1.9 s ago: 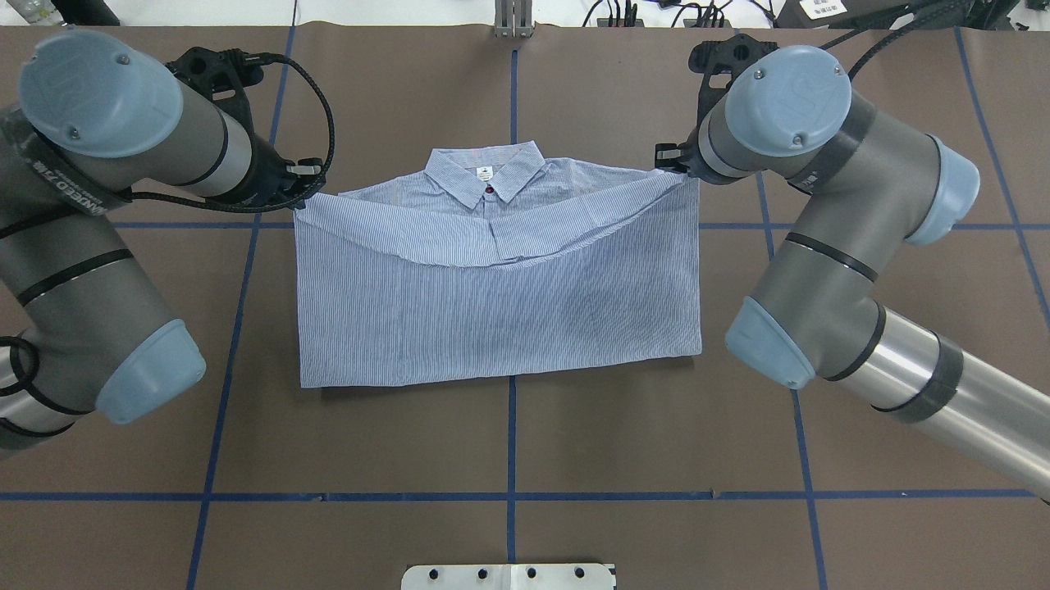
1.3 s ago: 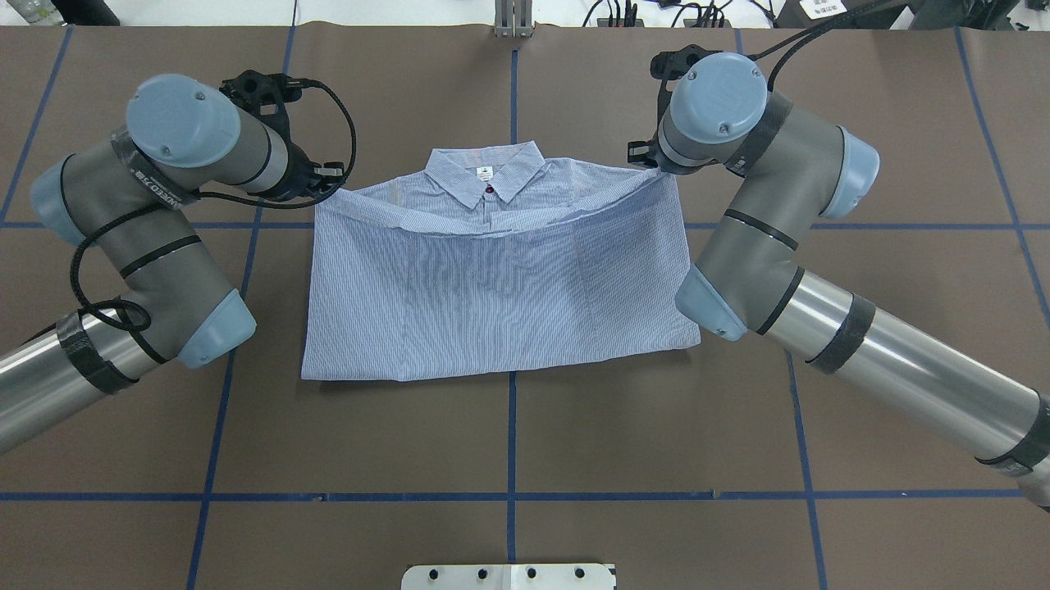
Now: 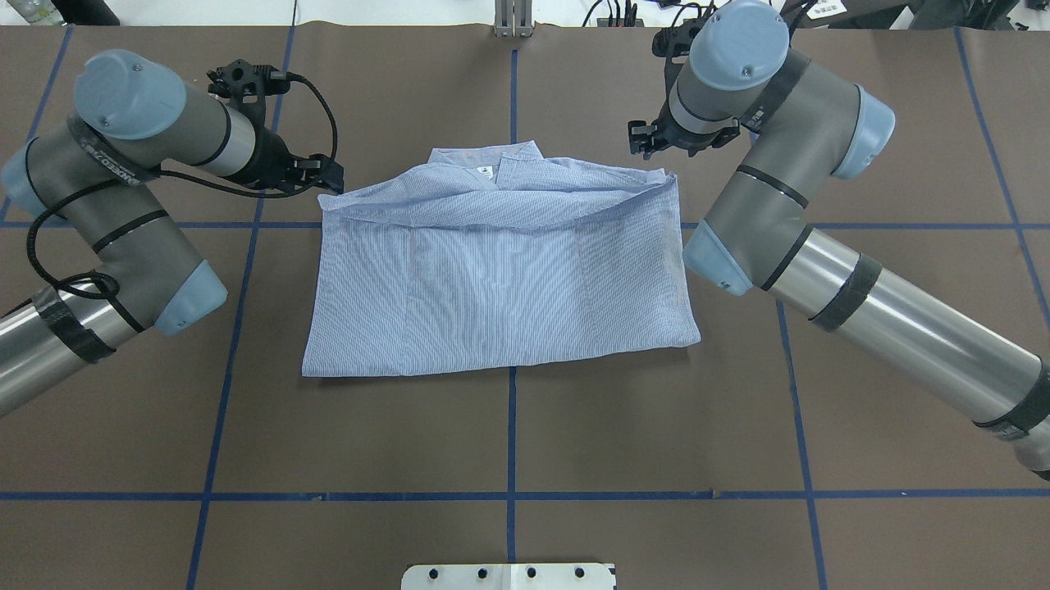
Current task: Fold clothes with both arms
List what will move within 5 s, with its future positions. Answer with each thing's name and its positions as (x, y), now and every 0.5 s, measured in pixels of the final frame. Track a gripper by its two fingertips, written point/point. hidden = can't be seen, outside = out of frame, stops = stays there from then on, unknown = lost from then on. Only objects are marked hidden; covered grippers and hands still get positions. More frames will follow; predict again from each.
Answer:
light blue striped shirt: (500, 269) (500, 269) (500, 269) (500, 269) (500, 269) (502, 270) (474, 258) (442, 243) (410, 228) (395, 220) (395, 220)
robot's left gripper: (299, 188)/(338, 189) (261, 227)/(310, 230) (279, 298)/(326, 299) (305, 340)/(350, 342) (315, 356)/(350, 359) (324, 363)/(343, 364) (301, 366)/(302, 366) (245, 266)/(245, 266) (254, 127)/(255, 127) (250, 75)/(273, 78) (221, 97)/(275, 102)
robot's right gripper: (648, 154)/(686, 151) (647, 145)/(707, 139) (647, 145)/(707, 139) (648, 145)/(707, 139) (648, 146)/(708, 140) (648, 145)/(707, 139) (648, 146)/(708, 140) (648, 147)/(708, 141) (646, 147)/(705, 141) (624, 152)/(684, 150) (552, 215)/(610, 232)

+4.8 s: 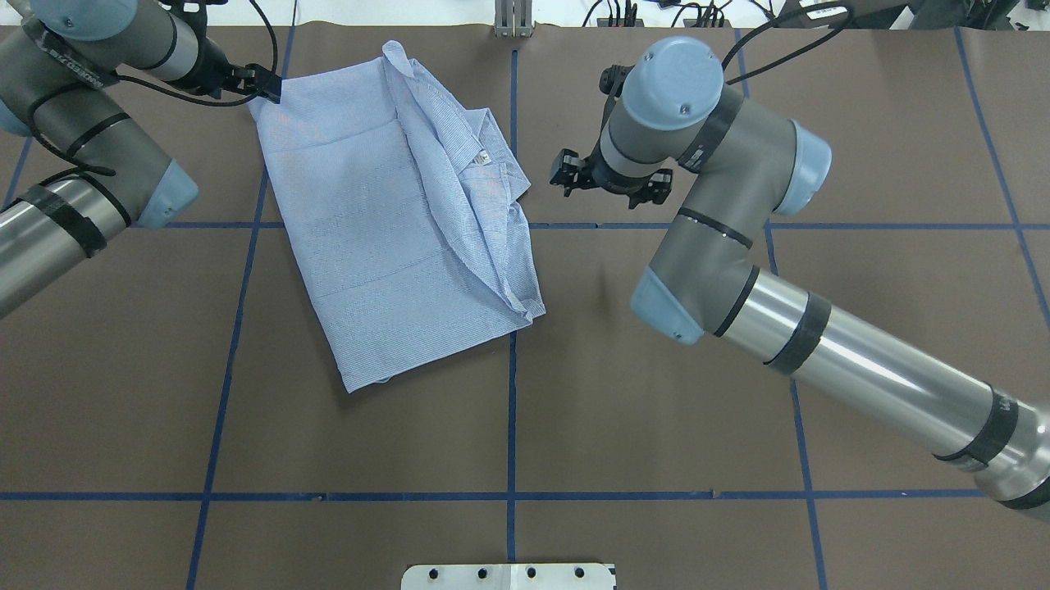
light blue striped shirt: (395, 220) (395, 220) (395, 220) (395, 220) (409, 236) (433, 264) (456, 292) (469, 308) stops
robot's left gripper: (226, 93)/(276, 98) (218, 103)/(272, 108) (218, 106)/(272, 112) (217, 107)/(271, 112) (218, 107)/(272, 112) (221, 106)/(275, 112) (224, 106)/(278, 112) (224, 111)/(277, 117) (225, 115)/(278, 121) (227, 125)/(279, 131) (227, 127)/(279, 132)
robot's right gripper: (569, 192)/(629, 203) (531, 257)/(580, 283) (522, 290)/(558, 315) (521, 298)/(551, 320) (533, 308)/(533, 308) (560, 313)/(560, 313) (589, 405)/(590, 405) (592, 434)/(602, 439) (549, 352)/(611, 357) (532, 339)/(592, 312) (521, 344)/(573, 308)

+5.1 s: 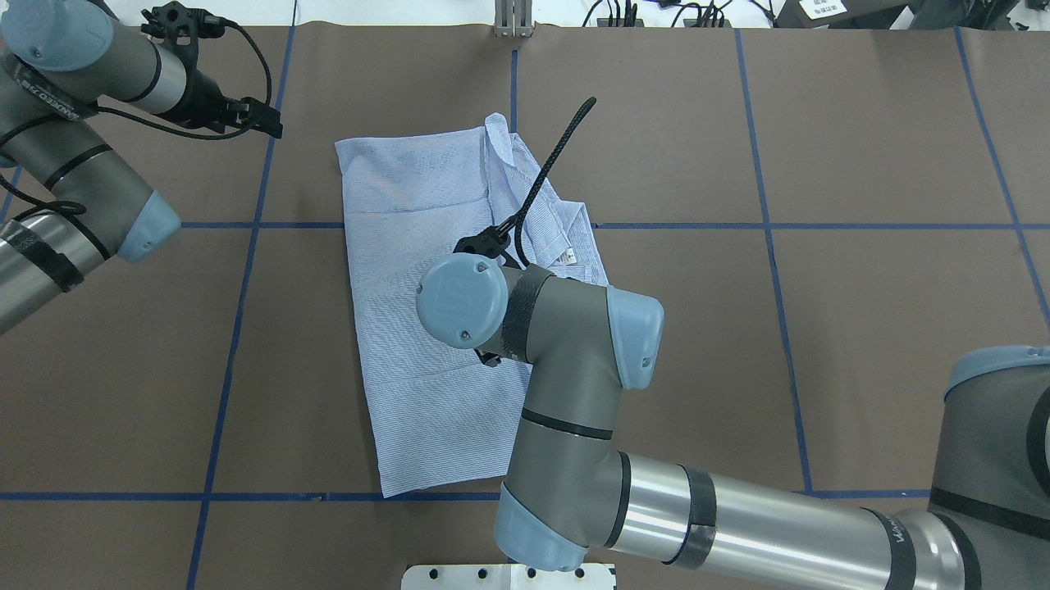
robot's left gripper: (227, 127)/(280, 132) (227, 127)/(280, 132) (228, 127)/(280, 133) (228, 127)/(280, 133) (228, 128)/(280, 133) (231, 129)/(283, 134) (238, 132)/(289, 138) (242, 133)/(293, 139) (256, 140)/(308, 142) (273, 213)/(325, 206) (298, 300)/(351, 286)
robot's right gripper: (519, 347)/(571, 310) (521, 358)/(570, 321) (530, 363)/(578, 326) (531, 363)/(578, 324) (528, 379)/(574, 339) (544, 364)/(588, 323) (614, 322)/(657, 279) (675, 317)/(723, 273) (633, 280)/(696, 255) (615, 259)/(682, 257) (608, 254)/(672, 266)

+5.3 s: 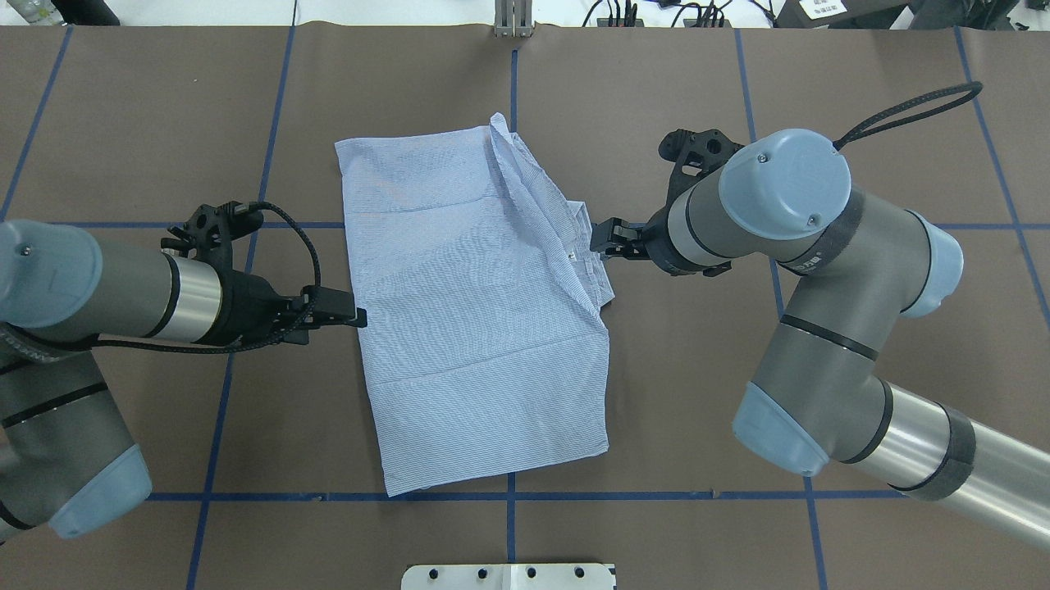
robot's left gripper: (310, 332)/(364, 317) (321, 364)/(376, 349) (324, 380)/(380, 364) (329, 397)/(386, 382) (336, 414)/(393, 399) (342, 432)/(400, 415) (366, 462)/(420, 441) (394, 470)/(427, 457) (388, 473)/(421, 460) (393, 473)/(417, 464) (405, 469)/(405, 469)
robot's right gripper: (605, 254)/(670, 268) (602, 256)/(666, 272) (597, 262)/(661, 280) (592, 272)/(656, 290) (586, 295)/(649, 315) (579, 308)/(642, 328) (578, 308)/(640, 328) (578, 308)/(641, 328) (580, 308)/(642, 329) (579, 308)/(642, 329) (572, 337)/(630, 368)

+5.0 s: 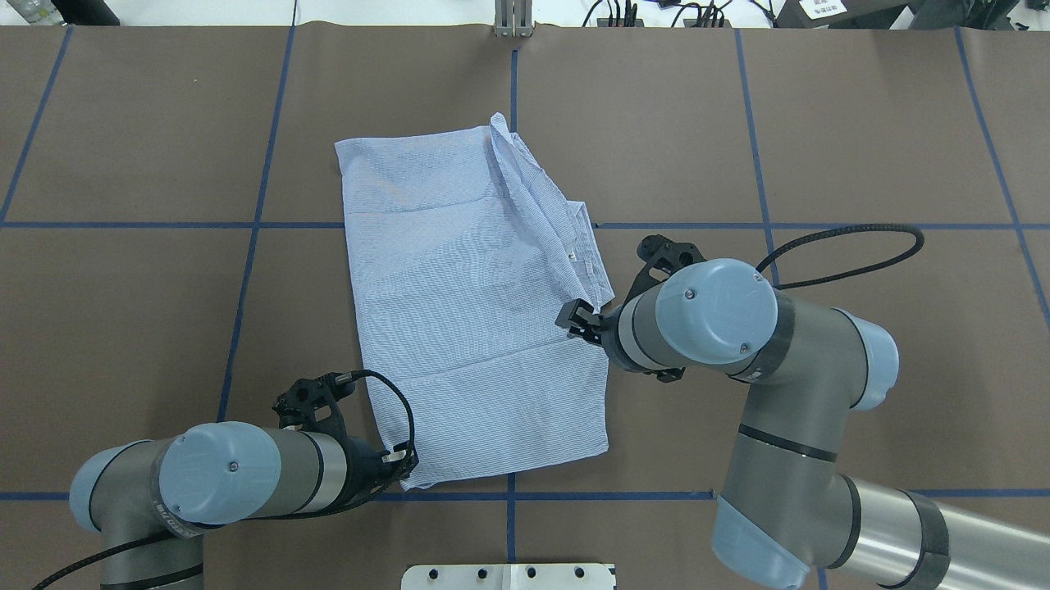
light blue striped shirt: (471, 310) (471, 310) (471, 310) (471, 310) (471, 310) (471, 310) (471, 310) (471, 310) (471, 308) (478, 349) (484, 385)
robot's left gripper: (405, 469)/(405, 469) (405, 469)/(406, 468) (406, 469)/(406, 468) (406, 469)/(406, 469) (405, 468)/(406, 468) (403, 468)/(403, 467) (403, 468)/(404, 467) (404, 467)/(404, 467) (411, 468)/(411, 468) (422, 489)/(422, 489) (407, 519)/(407, 519)
robot's right gripper: (573, 336)/(630, 366) (559, 390)/(612, 427) (566, 418)/(618, 455) (566, 424)/(614, 460) (561, 423)/(603, 457) (560, 427)/(587, 450) (562, 430)/(578, 444) (569, 434)/(570, 435) (570, 419)/(571, 419) (595, 451)/(596, 451) (610, 468)/(611, 469)

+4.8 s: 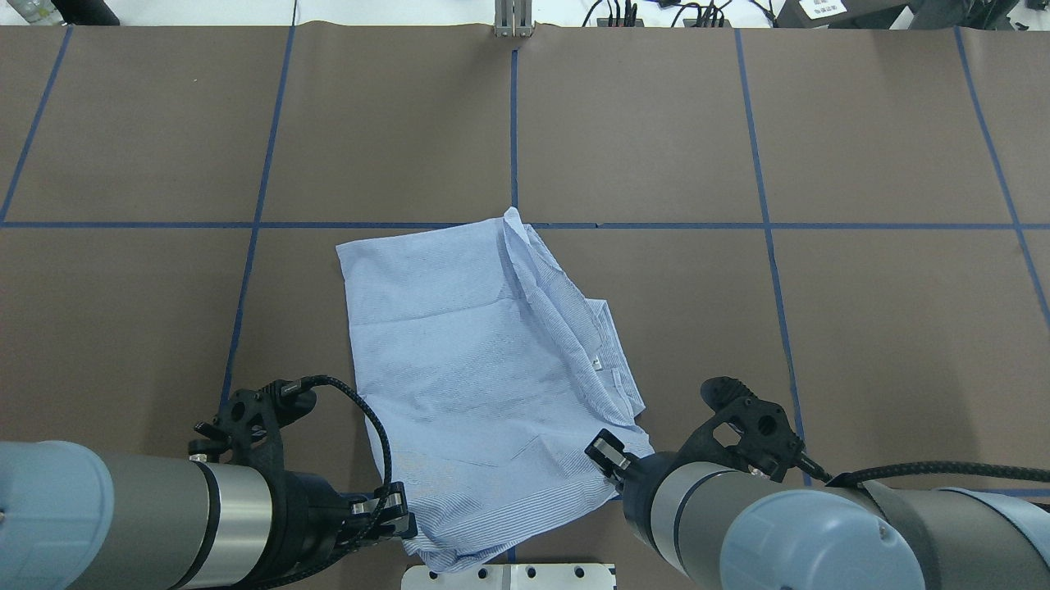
light blue striped shirt: (486, 388) (477, 369) (468, 342) (459, 315) (452, 294) (453, 291) stops
robot's left gripper: (412, 522)/(413, 521) (398, 460)/(398, 460) (390, 345)/(391, 345) (373, 274)/(374, 274) (361, 245)/(361, 245) (341, 222)/(371, 218) (289, 189)/(349, 190) (187, 171)/(246, 192) outside/(47, 188) outside outside
robot's right gripper: (613, 473)/(614, 473) (580, 413)/(581, 413) (543, 302)/(544, 303) (521, 255)/(522, 255) (532, 246)/(532, 247) (519, 219)/(547, 227) (547, 161)/(607, 173) (694, 140)/(760, 132) (884, 166)/(948, 143) outside outside

